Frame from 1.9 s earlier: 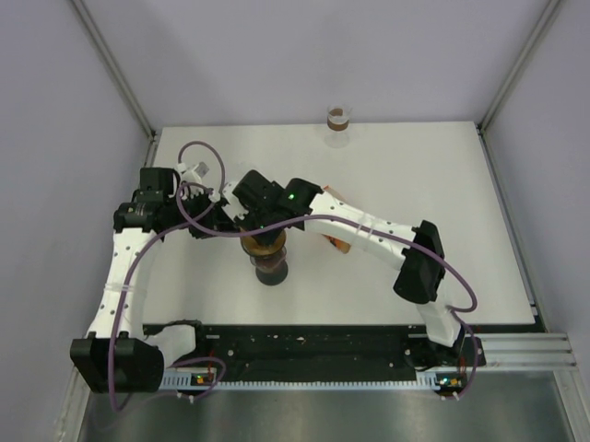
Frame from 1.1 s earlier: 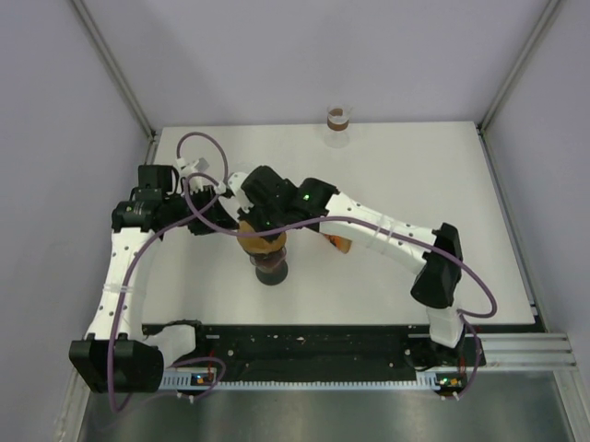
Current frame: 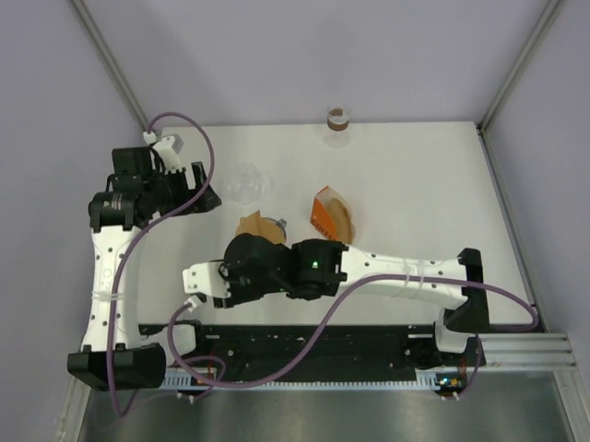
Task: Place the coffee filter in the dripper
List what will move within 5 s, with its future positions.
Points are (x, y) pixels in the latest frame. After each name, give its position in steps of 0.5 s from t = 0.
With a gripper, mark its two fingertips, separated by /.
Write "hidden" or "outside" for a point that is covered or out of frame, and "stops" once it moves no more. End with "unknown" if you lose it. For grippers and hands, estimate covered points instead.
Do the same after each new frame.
dark dripper on dark carafe: (267, 250) (267, 250) (266, 249) (262, 245) (258, 240) (240, 223) (227, 213) stops
opened brown paper filter: (260, 233) (260, 233) (258, 231) (254, 227) (250, 222) (231, 203) (218, 192) (214, 189) stops
robot's left gripper: (192, 205)/(220, 201) (192, 216)/(219, 211) (195, 218)/(220, 212) (193, 218)/(218, 212) (183, 212)/(209, 205) (169, 199)/(198, 192) (165, 196)/(194, 189) (163, 192)/(194, 186) (164, 190)/(195, 184) stops
robot's right gripper: (229, 287)/(228, 273) (264, 298)/(262, 280) (301, 276)/(307, 268) (288, 288)/(290, 287) (264, 270)/(266, 269) (243, 258)/(244, 258) (230, 254)/(231, 254) (227, 255)/(230, 254) (244, 253)/(250, 251) (271, 241)/(285, 234) (359, 121)/(383, 123)

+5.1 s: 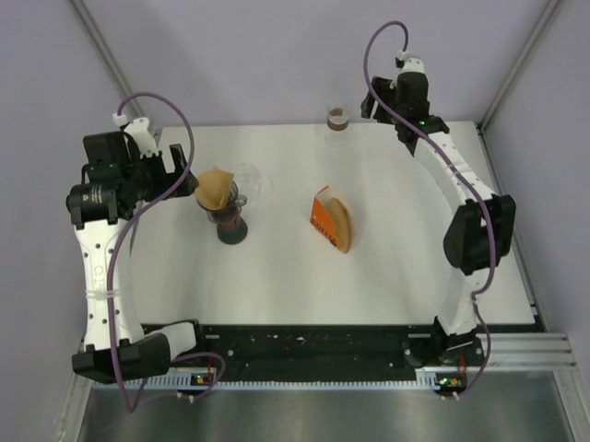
glass carafe with brown band: (337, 126) (337, 126) (341, 128) (346, 131) (345, 111) (295, 221) (286, 258) stops
robot's left gripper: (162, 187)/(196, 182) (163, 187)/(197, 182) (164, 187)/(197, 182) (165, 187)/(198, 182) (166, 186)/(199, 182) (164, 186)/(197, 181) (169, 188)/(197, 184) (205, 184)/(208, 185) (218, 188)/(220, 188) (226, 201)/(227, 201) (222, 200)/(225, 200)
robot's right gripper: (362, 106)/(384, 109) (350, 100)/(367, 105) (343, 113)/(351, 115) (352, 114)/(353, 114) (354, 92)/(355, 91) (289, 201)/(290, 200) (280, 238)/(281, 238) (271, 238)/(276, 228) (285, 175)/(295, 166) (260, 146)/(274, 144) (246, 165)/(260, 163)

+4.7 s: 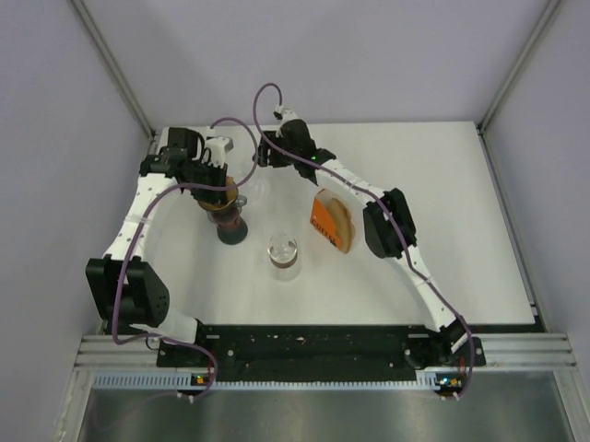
clear glass dripper: (246, 183) (247, 183) (248, 183) (265, 170) (281, 168) (281, 210) (280, 237) stops
robot's left gripper: (225, 202)/(227, 202) (218, 196)/(225, 198) (210, 193)/(220, 195) (196, 175)/(212, 179) (186, 175)/(209, 181) (172, 181)/(204, 188) stops
robot's right gripper: (253, 159)/(267, 158) (249, 171)/(259, 169) (254, 172)/(254, 172) (263, 157)/(264, 157) (288, 150)/(289, 150) (281, 211)/(282, 210) (282, 220)/(282, 219) (277, 223)/(282, 220) (288, 206)/(298, 199) (357, 210)/(361, 209) (351, 218)/(355, 217)

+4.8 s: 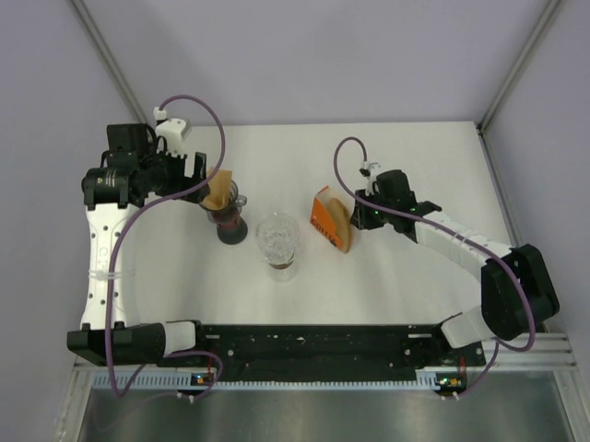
flat brown paper filter: (342, 221) (342, 221) (341, 222) (340, 222) (339, 222) (339, 222) (339, 222) (343, 222) (349, 214) (327, 177) (300, 158)
robot's left gripper: (176, 183)/(208, 191) (176, 183)/(208, 191) (177, 183)/(209, 191) (178, 183)/(209, 191) (178, 183)/(209, 191) (178, 183)/(209, 191) (178, 183)/(209, 191) (178, 183)/(209, 191) (178, 183)/(210, 191) (196, 174)/(224, 188) (227, 153)/(250, 168)
robot's right gripper: (352, 220)/(357, 219) (351, 219)/(353, 218) (351, 221)/(352, 220) (351, 219)/(351, 219) (349, 218)/(355, 216) (349, 225)/(352, 224) (345, 222)/(348, 222) (348, 220)/(348, 220) (357, 212)/(357, 212) (342, 178)/(342, 178) (309, 162)/(309, 162)

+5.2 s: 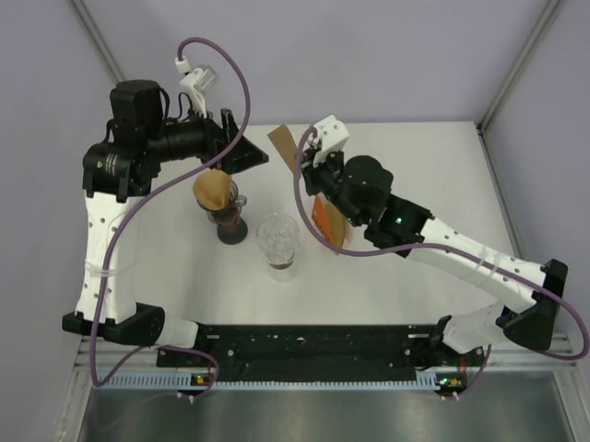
orange coffee filter box: (329, 220) (329, 220) (329, 220) (329, 220) (329, 220) (329, 220) (332, 218) (358, 205) (387, 200) stops
flat brown paper filter: (286, 149) hidden hidden (289, 204) (289, 232) stops
robot's left gripper: (245, 146)/(267, 156) (259, 144)/(281, 148) (269, 151)/(269, 151) (267, 164)/(267, 164) (257, 166)/(259, 167) (228, 163)/(245, 171) (223, 166)/(241, 174) (221, 169)/(239, 177) stops
robot's right gripper: (296, 155)/(296, 155) (272, 156)/(272, 156) (264, 163)/(265, 162) (296, 171)/(314, 143) (314, 163)/(333, 148) (344, 186)/(363, 179) (338, 199)/(342, 197) (373, 184)/(373, 184) (395, 183)/(402, 182) (385, 164)/(408, 159) (305, 187)/(329, 175)

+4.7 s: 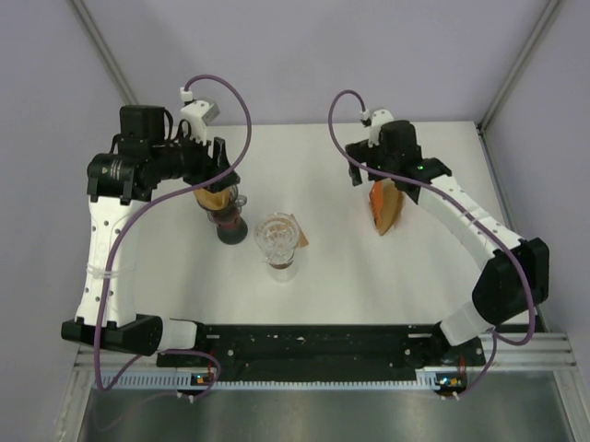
flat brown paper filter: (289, 232) (289, 231) (289, 231) (289, 230) (313, 229) (322, 198) (306, 161) (284, 154) (272, 161) (261, 165) (260, 165)
robot's left gripper: (221, 170)/(238, 178) (220, 170)/(238, 178) (219, 170)/(237, 178) (219, 169)/(237, 178) (217, 169)/(236, 178) (218, 168)/(237, 177) (230, 156)/(251, 169) (245, 150)/(264, 159) (260, 151)/(260, 151) (247, 157)/(247, 157) (248, 157)/(248, 157)
robot's right gripper: (352, 171)/(383, 161) (293, 197)/(315, 185) (281, 221)/(296, 210) (293, 217)/(293, 217) (334, 211)/(334, 211) (329, 182)/(330, 182) (327, 131)/(327, 131) (296, 127)/(296, 127) (284, 137)/(284, 137) (276, 181)/(292, 159) (271, 213)/(280, 179)

